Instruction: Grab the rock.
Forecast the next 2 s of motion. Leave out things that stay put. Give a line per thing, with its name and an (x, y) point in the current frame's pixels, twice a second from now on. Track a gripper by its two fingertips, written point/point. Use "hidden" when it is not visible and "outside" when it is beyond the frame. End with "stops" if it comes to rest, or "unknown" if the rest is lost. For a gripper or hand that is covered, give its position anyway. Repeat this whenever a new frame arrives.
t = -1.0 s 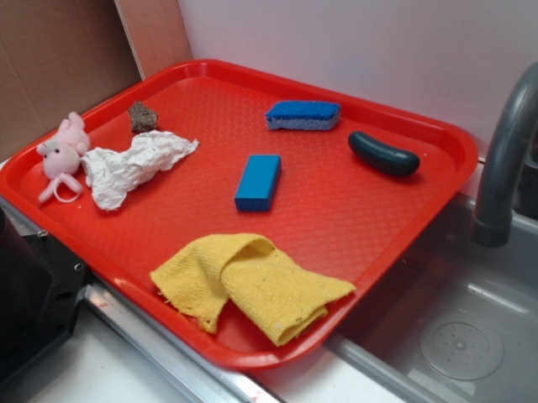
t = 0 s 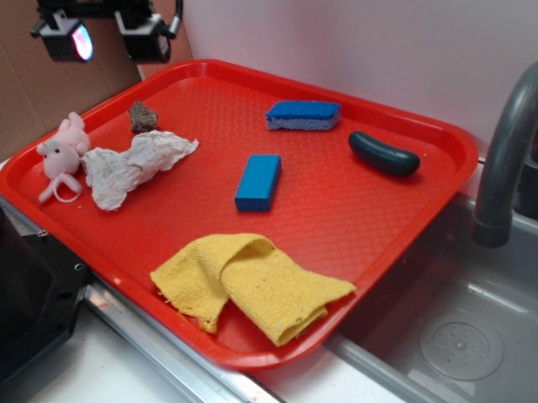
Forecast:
small brown rock: (143, 118) (143, 119) (135, 116) (104, 89) (66, 35)
robot's right gripper: (83, 61)/(146, 62) (123, 118)/(176, 119) (131, 130)/(174, 135) (86, 101)/(123, 104) outside

